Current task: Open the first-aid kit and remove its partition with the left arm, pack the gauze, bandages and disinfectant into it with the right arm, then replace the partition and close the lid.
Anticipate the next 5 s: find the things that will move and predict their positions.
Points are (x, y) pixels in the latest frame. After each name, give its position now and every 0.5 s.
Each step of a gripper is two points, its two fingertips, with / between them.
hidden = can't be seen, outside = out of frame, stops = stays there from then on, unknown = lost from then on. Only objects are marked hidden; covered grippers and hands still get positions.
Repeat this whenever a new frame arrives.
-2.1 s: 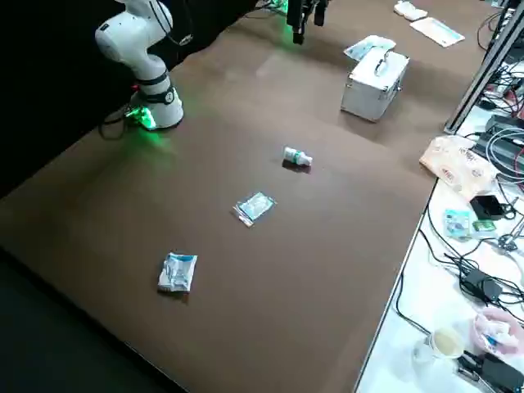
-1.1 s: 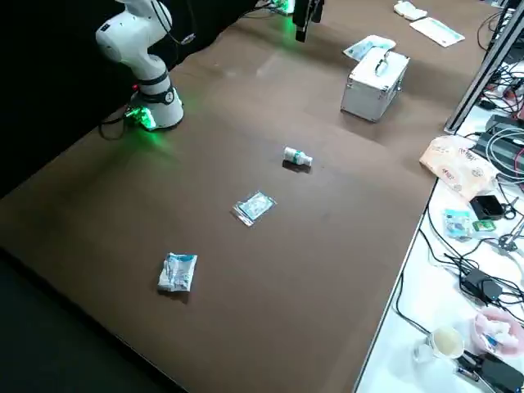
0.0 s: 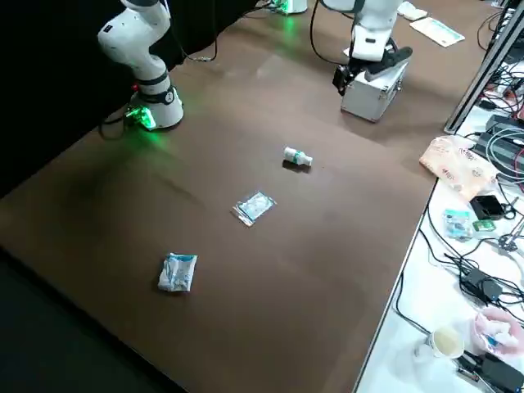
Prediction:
robot's left gripper: outside outside (404, 7)/(382, 2) (396, 26)/(373, 21) (398, 34)/(375, 31) (394, 46)/(371, 42) (392, 49)/(370, 45) (395, 52)/(372, 49) (390, 56)/(375, 54) (389, 56)/(379, 55) (385, 56)/(382, 55)
robot's right gripper: (342, 93)/(366, 80) (361, 108)/(386, 97) (364, 119)/(389, 112) (370, 109)/(393, 104) (371, 106)/(388, 103) stops

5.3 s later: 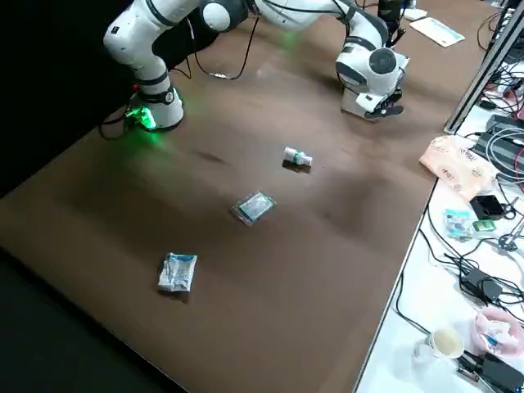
silver first-aid kit: (375, 84) (375, 83) (375, 82) (375, 79) (375, 77) (374, 75) (373, 73) stops
robot's left gripper: (385, 56)/(382, 55) (385, 54)/(382, 53) (383, 48)/(380, 48) (380, 44)/(377, 44) (375, 41)/(372, 40) (370, 38)/(367, 37) (366, 37)/(363, 36) (362, 36)/(360, 35) (361, 37)/(357, 35) (355, 43)/(348, 39) (350, 43)/(339, 36)

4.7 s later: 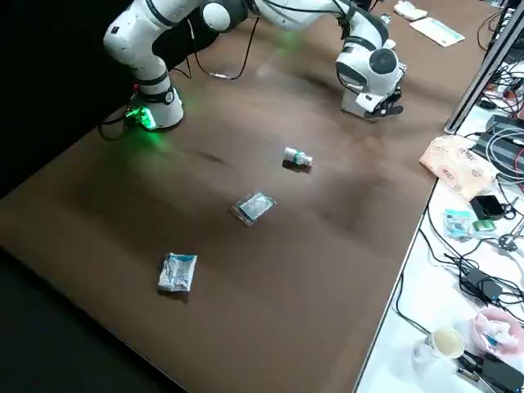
robot's left gripper: (352, 43)/(344, 38) (348, 42)/(335, 33) (349, 40)/(335, 30) (345, 30)/(331, 19) (349, 4)/outside outside outside outside (388, 6)/outside (384, 17)/(388, 9) (383, 28)/(392, 20)
robot's right gripper: (373, 106)/(386, 104) (373, 106)/(386, 104) (373, 106)/(386, 104) (373, 106)/(386, 104) (373, 106)/(386, 104) (373, 106)/(386, 104) (375, 106)/(389, 103) (375, 107)/(390, 105) (368, 108)/(384, 104) (354, 109)/(371, 99) (337, 126)/(351, 110)

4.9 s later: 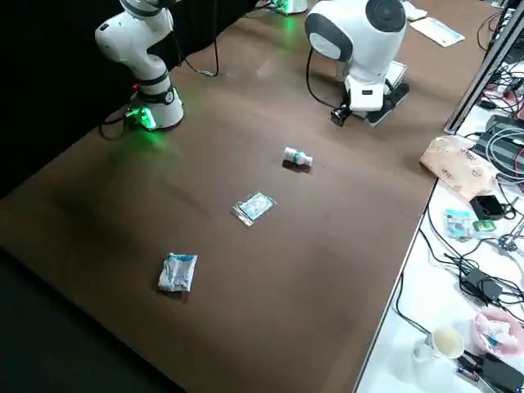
robot's left gripper: (382, 22)/(389, 14) (382, 41)/(392, 34) (379, 52)/(390, 44) (377, 63)/(387, 56) (374, 70)/(383, 62) (373, 71)/(381, 64) (370, 74)/(377, 67) (370, 73)/(376, 68) (372, 73)/(376, 69) (371, 74)/(374, 72) (372, 73)/(373, 72)
robot's right gripper: (344, 121)/(360, 108) (325, 136)/(342, 113) (306, 145)/(322, 124) (298, 158)/(312, 139) (293, 156)/(304, 138) (289, 161)/(298, 144) (289, 164)/(297, 148) stops

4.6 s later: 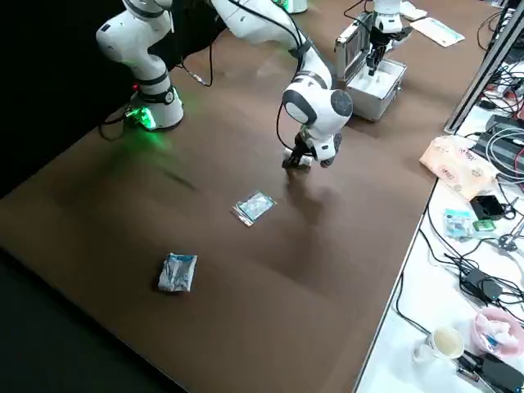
white partition tray: (376, 79) (376, 79) (376, 78) (378, 69) (379, 61) (393, 40) (408, 18) (421, 7) (435, 2) (431, 20) (428, 39)
white disinfectant bottle: (297, 156) (297, 156) (297, 156) (297, 157) (297, 158) (313, 144) (329, 130) (346, 112) (364, 92) (373, 82) (381, 73)
robot's left gripper: (371, 73)/(373, 72) (372, 73)/(373, 72) (372, 73)/(373, 72) (374, 69)/(374, 69) (376, 55)/(376, 55) (386, 36)/(387, 36) (402, 13)/(402, 13) outside outside (441, 8)/(441, 8) (430, 32)/(431, 32)
robot's right gripper: (290, 163)/(296, 151) (290, 163)/(295, 152) (291, 162)/(295, 153) (291, 163)/(295, 153) (291, 163)/(296, 153) (298, 161)/(302, 152) (314, 141)/(319, 132) (339, 119)/(346, 110) (354, 97)/(361, 89) (364, 79)/(371, 71) (384, 67)/(391, 58)

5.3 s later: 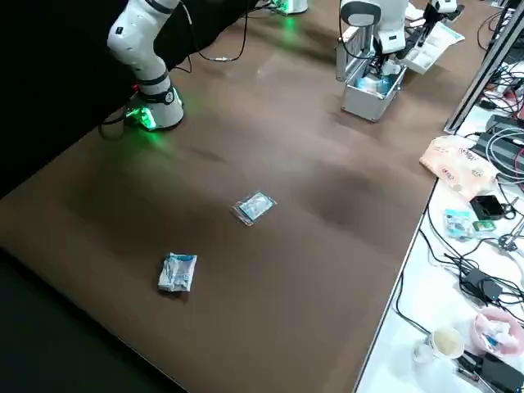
white partition tray: (426, 52) (420, 58) (416, 64) stops
white disinfectant bottle: (386, 67) (381, 74) (376, 81) (373, 86) stops
robot's left gripper: (421, 44)/(421, 43) (418, 48)/(419, 47) (428, 40)/(433, 34) outside outside outside outside outside outside stops
robot's right gripper: (378, 73)/(384, 64) (373, 80)/(379, 71) (370, 85)/(376, 77) (368, 86)/(378, 73) (371, 88)/(383, 73) (371, 89)/(388, 72) (355, 93)/(370, 82) (334, 118)/(354, 108) (298, 154)/(317, 137) (278, 179)/(297, 163) (265, 196)/(280, 183)

